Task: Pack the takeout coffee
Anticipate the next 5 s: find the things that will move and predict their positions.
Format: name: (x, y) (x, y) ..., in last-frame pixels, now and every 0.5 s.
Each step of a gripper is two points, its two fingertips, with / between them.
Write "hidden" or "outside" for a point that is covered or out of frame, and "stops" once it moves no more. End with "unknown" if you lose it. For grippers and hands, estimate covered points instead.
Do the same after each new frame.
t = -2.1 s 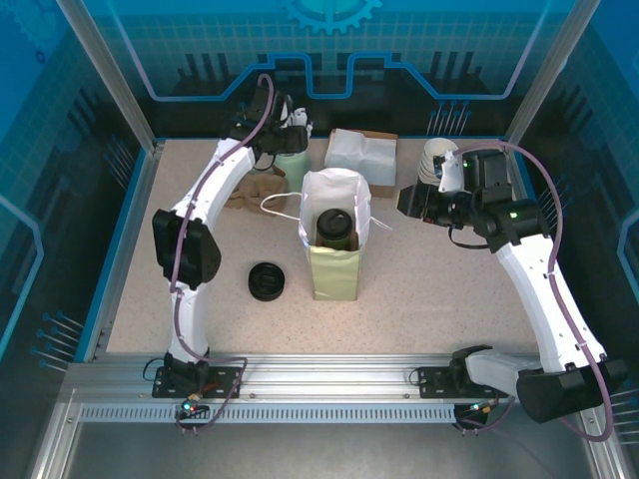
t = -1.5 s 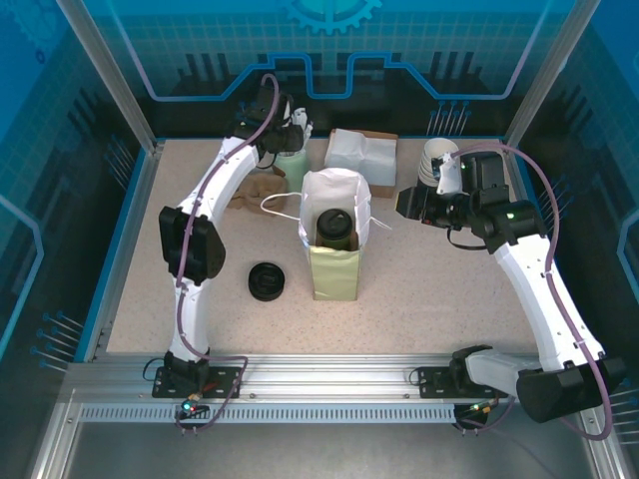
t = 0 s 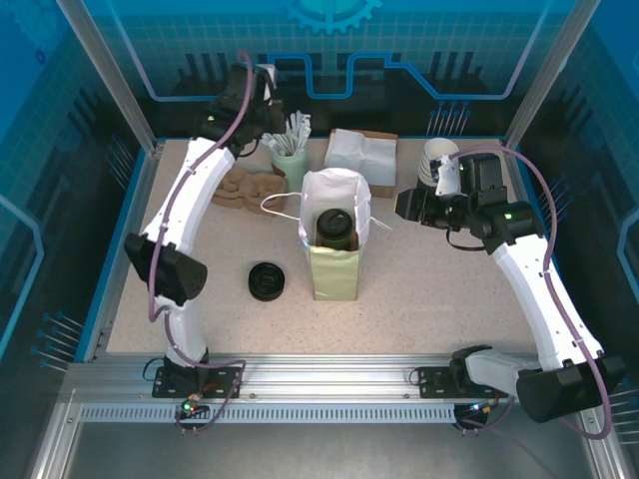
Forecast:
white paper-wrapped straw: (279, 134) (273, 107) (266, 130) (295, 187) (317, 225) (320, 232) stops
robot's left gripper: (274, 113)/(276, 113) (253, 92)/(256, 93) (229, 111)/(232, 112) (267, 167)/(268, 168) (302, 196)/(303, 197) (316, 210)/(318, 212) (311, 208)/(323, 216) (290, 197)/(306, 209) (270, 194)/(288, 212) (228, 186)/(255, 210) (232, 181)/(264, 204)
robot's right gripper: (396, 205)/(411, 208) (396, 205)/(411, 208) (403, 203)/(418, 206) (423, 204)/(440, 208) (425, 206)/(442, 210) (418, 209)/(434, 214) (409, 204)/(424, 209) (377, 164)/(395, 168) (365, 153)/(382, 155) (356, 147)/(374, 147) (352, 162)/(369, 161)

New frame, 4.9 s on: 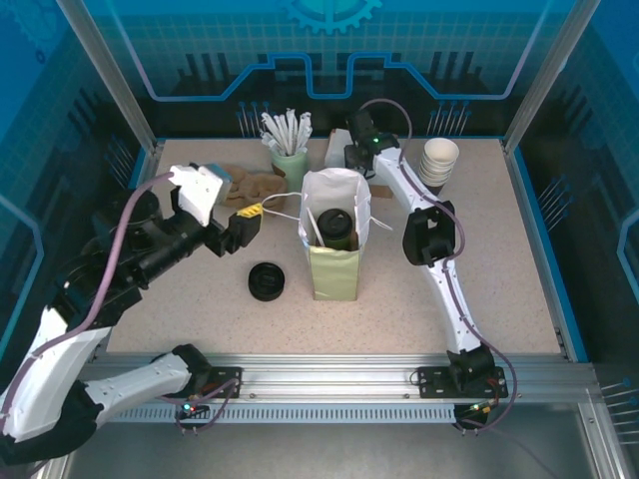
white paper napkin: (361, 156) (361, 156) (361, 156) (360, 155) (359, 140) (356, 117) (341, 80) (326, 123) (315, 162) (322, 188) (326, 197)
robot's left gripper: (229, 181)/(261, 205) (236, 180)/(270, 200) (243, 180)/(276, 200) (243, 180)/(277, 200) (244, 181)/(277, 200) (242, 182)/(275, 201) (247, 182)/(281, 198) (248, 193)/(282, 201) (263, 197)/(295, 203) (277, 200)/(306, 205) (277, 200)/(306, 204)
robot's right gripper: (352, 160)/(369, 159) (350, 163)/(368, 161) (354, 165)/(367, 164) (357, 165)/(364, 164) (359, 151)/(362, 151) (364, 119)/(365, 118) (353, 89)/(354, 89) (323, 122)/(325, 123) (326, 165)/(327, 165) (332, 195)/(332, 195) (335, 206)/(335, 206)

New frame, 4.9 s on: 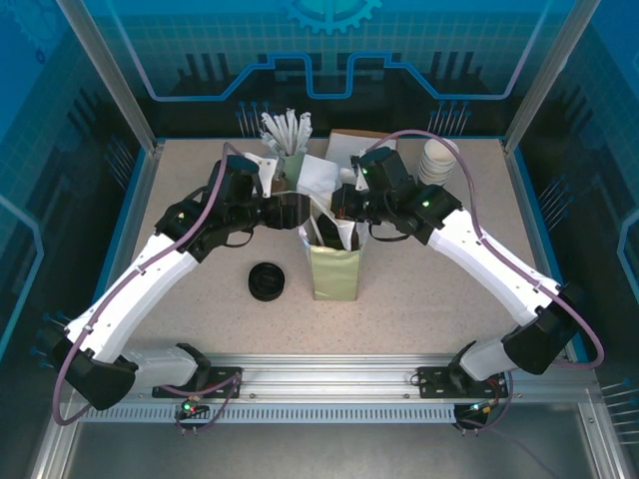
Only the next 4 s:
white paper napkin: (326, 196) (328, 205) (331, 215) (332, 219) (333, 224) stops
robot's left gripper: (277, 200)/(306, 204) (275, 201)/(304, 204) (273, 203)/(302, 207) (273, 203)/(302, 207) (250, 186)/(283, 187) (191, 189)/(229, 178) (184, 221)/(219, 211) (192, 228)/(226, 221) (200, 225)/(234, 221)
robot's right gripper: (334, 204)/(334, 204) (341, 220)/(341, 220) (345, 229)/(345, 229) (333, 211)/(347, 209) (338, 184)/(355, 182) (416, 190)/(447, 190) (451, 241)/(489, 249) (430, 230)/(465, 231) (414, 227)/(448, 223)

